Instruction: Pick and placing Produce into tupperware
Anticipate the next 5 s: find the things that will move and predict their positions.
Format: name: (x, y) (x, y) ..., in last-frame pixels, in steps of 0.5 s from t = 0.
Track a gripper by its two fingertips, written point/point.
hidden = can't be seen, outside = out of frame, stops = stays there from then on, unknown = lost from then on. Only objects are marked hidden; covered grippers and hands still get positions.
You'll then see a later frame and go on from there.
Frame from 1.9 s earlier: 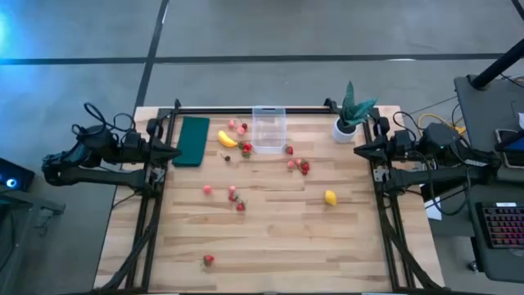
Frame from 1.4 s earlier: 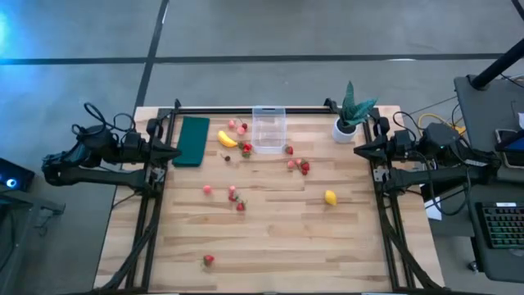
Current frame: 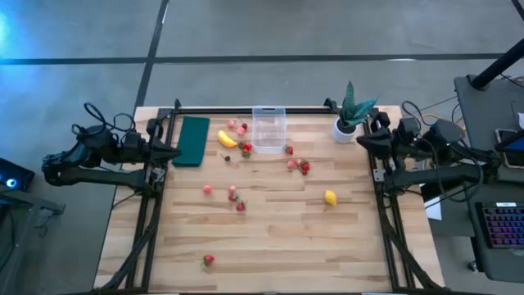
robot's left gripper: (190, 154)/(190, 154) (190, 154)/(190, 154) (190, 148)/(190, 148) (175, 135)/(175, 135) (171, 122)/(171, 122) (175, 126)/(175, 126) (191, 131)/(191, 131) (200, 141)/(200, 141) stops
robot's right gripper: (355, 141)/(354, 140) (331, 132)/(331, 131) (323, 129)/(322, 128) (311, 124)/(310, 123) (306, 121)/(305, 120) (291, 115)/(291, 114) (296, 139)/(304, 133) (319, 177)/(330, 169) (325, 201)/(335, 194) stops

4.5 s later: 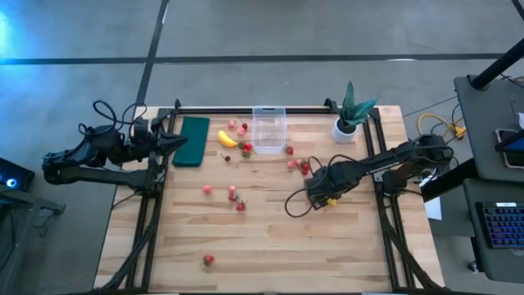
yellow lemon: (330, 197) (330, 197) (332, 198) (315, 168) (298, 137) (277, 124) stops
robot's left gripper: (196, 140)/(196, 140) (196, 140)/(196, 140) (197, 139)/(197, 139) (198, 140)/(198, 140) (203, 142)/(203, 142) (207, 145)/(207, 145) (212, 148)/(212, 148) (219, 159)/(219, 159) (220, 156)/(220, 156) (222, 156)/(222, 156) (212, 145)/(212, 145)
robot's right gripper: (323, 200)/(336, 192) (324, 202)/(336, 194) (327, 200)/(335, 194) (308, 194)/(316, 188) (275, 139)/(284, 133) (265, 130)/(273, 124) (263, 126)/(274, 118) (273, 122)/(283, 111) (291, 140)/(302, 130) (303, 158)/(314, 150) (303, 161)/(314, 152)

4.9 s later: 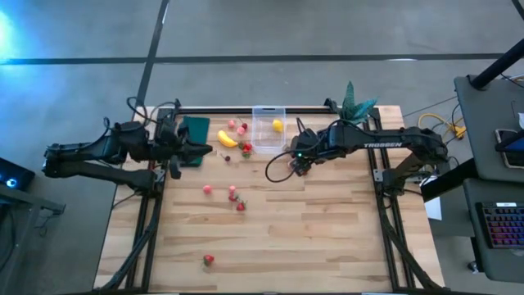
pink cherry: (207, 189) (207, 189) (207, 189) (207, 189) (207, 189) (207, 189) (207, 189) hidden hidden (254, 126) (257, 133)
robot's left gripper: (213, 146)/(213, 146) (197, 129)/(197, 129) (202, 161)/(202, 161) (205, 176)/(205, 183) (212, 182)/(211, 189) (209, 187)/(209, 193) (208, 187)/(208, 193) (208, 187)/(208, 194) (224, 169)/(224, 174) (251, 125)/(252, 130) (258, 131)/(259, 136)
robot's right gripper: (303, 161)/(314, 152) (303, 161)/(314, 152) (303, 163)/(314, 154) (303, 165)/(315, 155) (312, 175)/(323, 164) (315, 183)/(327, 172) (314, 183)/(326, 173) (314, 183)/(325, 172) (309, 180)/(320, 170) (310, 170)/(323, 159) (314, 160)/(327, 150)

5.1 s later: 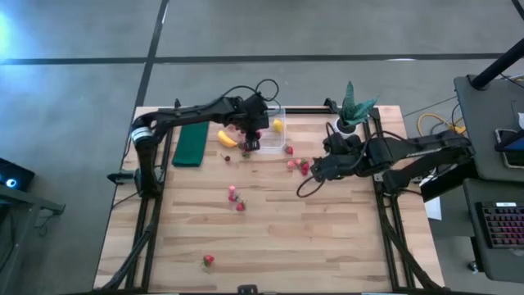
pink cherry: (258, 134) (264, 147) (262, 142) stops
robot's left gripper: (258, 129)/(259, 135) (247, 111)/(250, 123) (228, 114)/(235, 121) (227, 114)/(233, 121) (232, 113)/(237, 121) (230, 111)/(236, 119) (231, 112)/(236, 120) (231, 112)/(237, 120) (231, 111)/(237, 120) (232, 111)/(237, 120) (231, 116)/(237, 125)
robot's right gripper: (315, 159)/(328, 149) (316, 149)/(330, 140) (317, 144)/(331, 137) (317, 144)/(332, 138) (310, 163)/(322, 155) (305, 171)/(315, 163) (302, 172)/(310, 165) (300, 169)/(308, 163) (299, 166)/(304, 162) (291, 156)/(295, 153) (273, 137)/(278, 133)

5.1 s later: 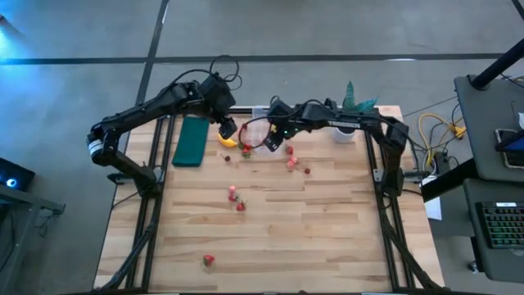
red strawberry: hidden (295, 127) (315, 119) (325, 121) (321, 124) stops
robot's left gripper: (227, 114)/(234, 124) (226, 121)/(231, 130) (234, 123)/(236, 133) (240, 127)/(241, 137) (240, 127)/(241, 134) (241, 131)/(242, 138) (249, 129)/(250, 136) (246, 130)/(247, 137) (239, 135)/(241, 141) stops
robot's right gripper: (271, 139)/(277, 133) (276, 126)/(286, 117) (292, 115)/(303, 106) (300, 115)/(312, 107) (298, 117)/(310, 109) (299, 116)/(311, 108) (299, 121)/(312, 114) stops

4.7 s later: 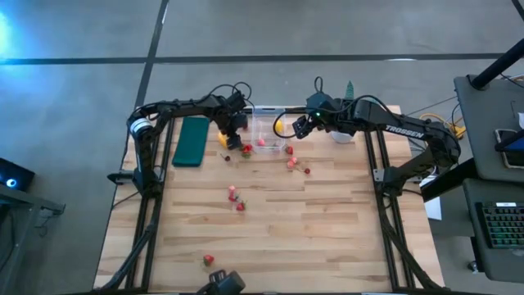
pink cherry: hidden hidden hidden hidden (261, 120) (263, 131) stops
robot's left gripper: (236, 135)/(238, 142) (236, 137)/(238, 145) (238, 138)/(240, 142) (248, 121)/(249, 125) (261, 115)/(264, 122) (261, 115)/(264, 124) (248, 120)/(252, 128) (236, 132)/(240, 140) (239, 132)/(244, 140) stops
robot's right gripper: (299, 120)/(311, 114) (299, 120)/(311, 114) (299, 120)/(312, 113) (300, 121)/(312, 114) (300, 121)/(313, 114) (311, 149)/(321, 138) (308, 174)/(313, 164) (310, 177)/(314, 167) (307, 178)/(311, 169) stops

